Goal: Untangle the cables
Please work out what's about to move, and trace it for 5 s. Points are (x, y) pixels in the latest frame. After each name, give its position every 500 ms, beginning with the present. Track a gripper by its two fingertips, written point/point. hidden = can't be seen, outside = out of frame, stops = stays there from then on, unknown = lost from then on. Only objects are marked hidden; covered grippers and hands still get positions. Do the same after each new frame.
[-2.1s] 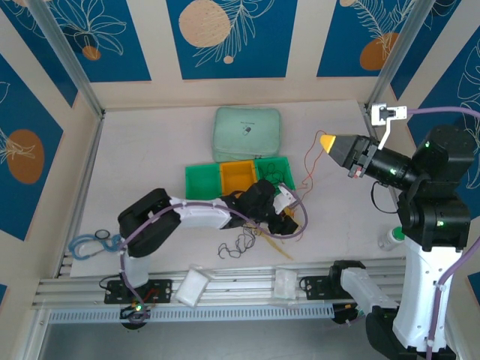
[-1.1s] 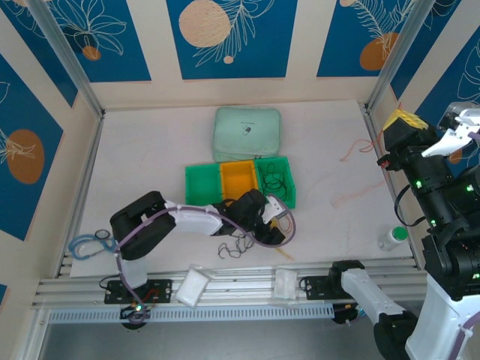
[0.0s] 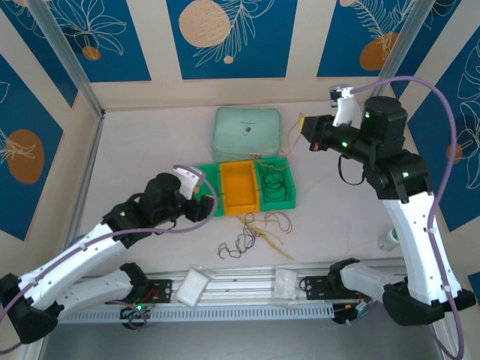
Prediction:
red cable: (282, 151) (266, 159) (253, 164) (242, 171) (238, 186) stops
robot's left gripper: (199, 189)/(216, 198) (180, 193)/(200, 199) (179, 192)/(199, 198) (179, 193)/(199, 198) (185, 192)/(204, 198) (186, 193)/(205, 199) (191, 195)/(209, 201) stops
robot's right gripper: (302, 120)/(302, 120) (268, 123)/(269, 123) (259, 124)/(260, 124) (245, 136)/(245, 136) (238, 164)/(239, 164) (233, 175)/(240, 174) (268, 194)/(277, 192) (271, 216)/(282, 213) (274, 216)/(285, 212) (280, 218)/(285, 216) (287, 210)/(287, 210)

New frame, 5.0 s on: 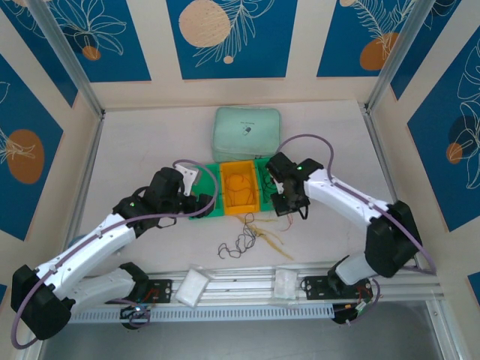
red cable: (286, 218) (266, 187) (240, 187) stops
long black cable: (239, 240) (239, 240) (239, 240) (239, 240) (239, 240) (239, 240) (240, 232) (242, 211) stops
short black cable: (243, 241) (243, 241) (243, 241) (243, 241) (243, 241) (243, 241) (243, 235) (244, 219) (238, 224) stops
robot's left gripper: (193, 194)/(212, 200) (194, 195)/(212, 201) (194, 196)/(211, 202) (204, 210)/(214, 215) (234, 223)/(240, 226) (243, 221)/(250, 224) (246, 220)/(246, 220) (245, 200)/(245, 200) (238, 201)/(239, 201) stops
robot's right gripper: (286, 210)/(287, 210) (264, 183)/(264, 183) (241, 175)/(245, 174) (253, 183)/(260, 181) (272, 218)/(280, 217) (276, 214)/(283, 214) (274, 219)/(280, 220) (255, 224)/(261, 224) (247, 216)/(253, 215) (250, 220)/(256, 217) (244, 226)/(250, 221)

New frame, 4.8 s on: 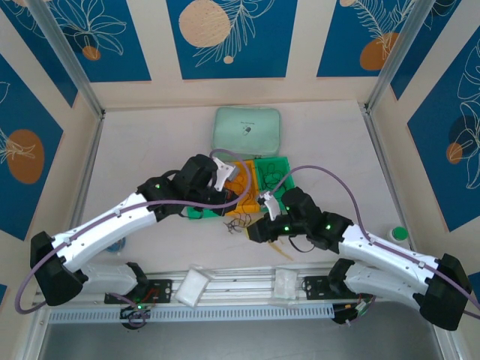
long black cable: (240, 211) (240, 211) (239, 211) (240, 205) (239, 198) (226, 186) (225, 195) (219, 197) (228, 200) (236, 193) (258, 181)
short black cable: (239, 224) (239, 224) (239, 224) (245, 227) (257, 237) (259, 239) (263, 229) (273, 206) (276, 189) stops
robot's left gripper: (238, 202)/(238, 202) (240, 202)/(240, 202) (240, 202)/(240, 202) (236, 190)/(236, 190) (230, 179)/(230, 179) (215, 166)/(215, 166) (213, 174)/(213, 174) (211, 180)/(212, 180) (215, 181)/(215, 181) (230, 174)/(231, 174) (254, 151)/(254, 151)
robot's right gripper: (245, 230)/(251, 225) (242, 224)/(248, 219) (242, 221)/(244, 220) (251, 225)/(252, 224) (261, 231)/(262, 231) (268, 235)/(269, 235) (267, 216)/(268, 215) (283, 189)/(284, 189) (284, 172)/(285, 172) (284, 172)/(289, 173) (307, 177)/(312, 178)

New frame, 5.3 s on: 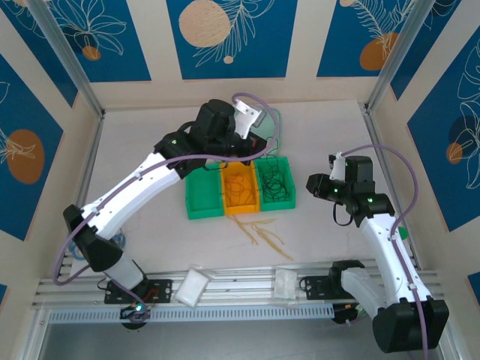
long black cable: (271, 173) (273, 175) (275, 181) stops
robot's left gripper: (266, 143)/(266, 144) (271, 142)/(272, 142) (274, 155)/(274, 155) (267, 166)/(271, 168) (268, 162)/(274, 165) (242, 151)/(249, 155) (204, 193)/(213, 195) (206, 193)/(215, 195) (201, 194)/(211, 196) (199, 194)/(208, 196) (196, 193)/(206, 195)
robot's right gripper: (309, 182)/(313, 183) (308, 183)/(313, 184) (308, 183)/(313, 184) (308, 183)/(312, 184) (297, 191)/(301, 191) (272, 213)/(277, 211) (262, 235)/(268, 233) (252, 238)/(259, 235) (245, 234)/(252, 230) (246, 234)/(251, 231) (248, 230)/(248, 230)

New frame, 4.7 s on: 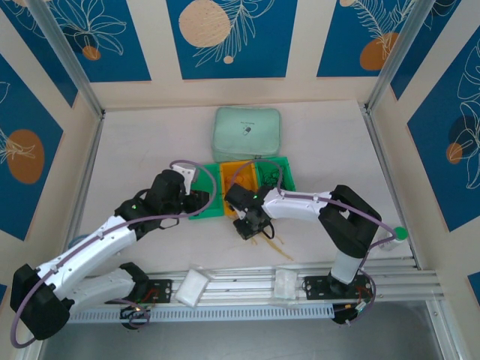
yellow cable: (249, 227) (246, 226) (242, 222) (246, 204) (246, 199) (244, 193) (242, 187) (241, 188) (238, 189) stops
robot's left gripper: (197, 194)/(207, 196) (195, 194)/(204, 195) (196, 193)/(198, 194) (210, 194)/(216, 197) (224, 193)/(230, 199) (227, 196)/(233, 202) (231, 194)/(236, 204) (230, 194)/(234, 208) (228, 194)/(232, 209) (229, 195)/(233, 208) (230, 192)/(233, 202)
robot's right gripper: (247, 233)/(250, 231) (247, 231)/(247, 231) (244, 227)/(244, 227) (250, 211)/(250, 211) (250, 204)/(250, 204) (249, 195)/(249, 195) (248, 192)/(248, 192) (247, 191)/(247, 191) (242, 195)/(242, 195) stops

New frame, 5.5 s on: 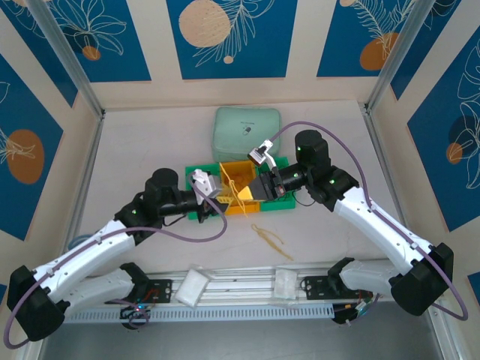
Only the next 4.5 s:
yellow cable: (234, 191) (233, 189) (234, 188) (233, 189) (235, 186) (236, 182) (235, 179) (234, 176) (240, 181) (241, 185)
robot's left gripper: (231, 192)/(234, 199) (232, 195)/(232, 195) (233, 197)/(233, 197) (232, 197)/(232, 197) (230, 196)/(230, 196) (232, 197)/(232, 197) (228, 193)/(228, 193) (220, 186)/(220, 186) (221, 183)/(221, 183) (226, 182)/(227, 182)
robot's right gripper: (238, 196)/(238, 196) (238, 196)/(238, 196) (240, 193)/(240, 193) (240, 194)/(240, 194) (244, 195)/(244, 195) (242, 188)/(242, 188) (237, 186)/(237, 186) (241, 186)/(241, 186) (252, 193)/(252, 194) (256, 198)/(256, 198)

